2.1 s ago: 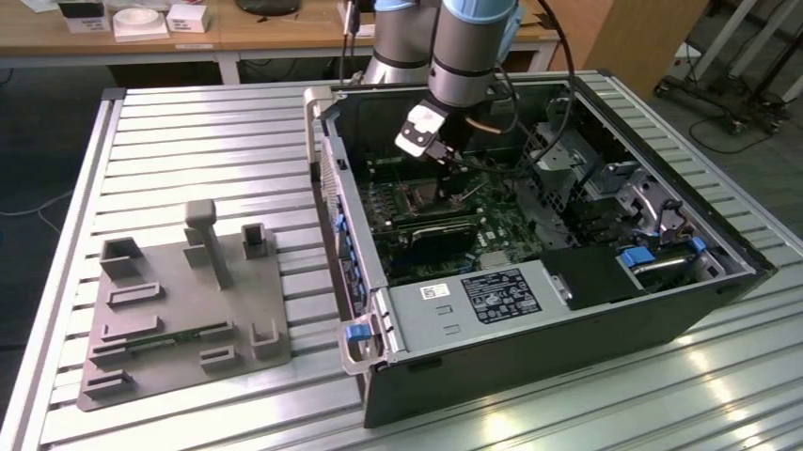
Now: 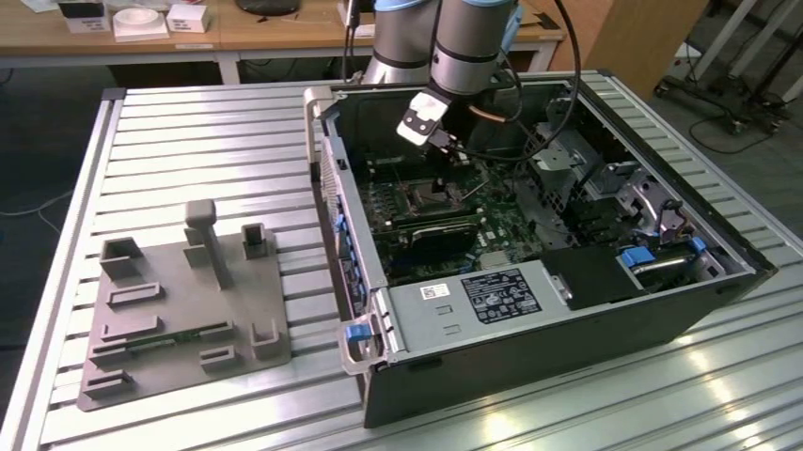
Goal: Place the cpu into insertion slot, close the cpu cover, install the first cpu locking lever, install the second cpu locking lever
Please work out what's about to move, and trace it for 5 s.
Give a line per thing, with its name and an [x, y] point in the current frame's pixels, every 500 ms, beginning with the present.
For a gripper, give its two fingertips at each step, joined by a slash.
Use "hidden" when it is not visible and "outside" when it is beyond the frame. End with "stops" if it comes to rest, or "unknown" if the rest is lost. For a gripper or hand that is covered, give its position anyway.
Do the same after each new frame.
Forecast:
gripper: [442, 196]/[430, 175] [438, 191]/[433, 182] [436, 187]/[436, 186] [436, 188]/[436, 188] [436, 187]/[436, 187] [437, 185]/[437, 185] [437, 184]/[437, 184] [439, 184]/[439, 184] [442, 183]/[442, 183] [443, 176]/[443, 176] [445, 167]/[445, 167]

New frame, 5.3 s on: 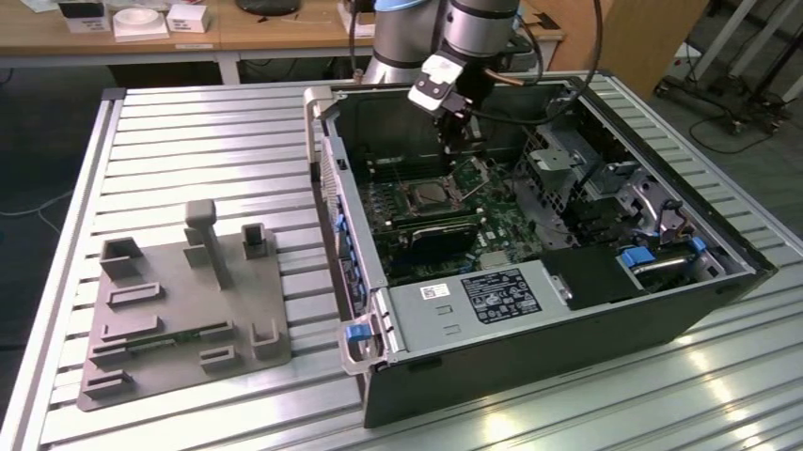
gripper: [446, 165]/[446, 165] [453, 165]/[453, 165] [459, 164]/[459, 164] [460, 162]/[460, 162] [463, 159]/[463, 159] [470, 158]/[470, 158] [479, 157]/[478, 157] [486, 157]/[486, 157] [491, 158]/[491, 158] stops

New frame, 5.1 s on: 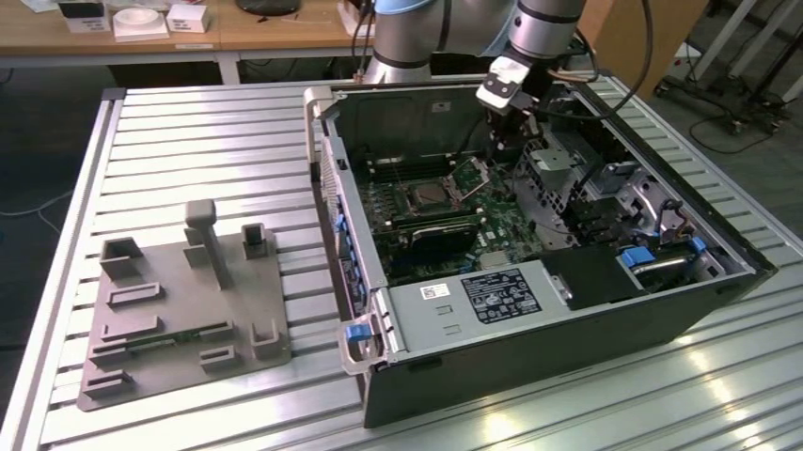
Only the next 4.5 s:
gripper: [495, 160]/[495, 160] [496, 161]/[496, 161] [495, 163]/[495, 163] [493, 167]/[493, 167] [492, 170]/[491, 170] [491, 171]/[491, 170] [490, 171]/[490, 171] [488, 171]/[488, 171] [484, 171]/[484, 171] [480, 172]/[480, 172]

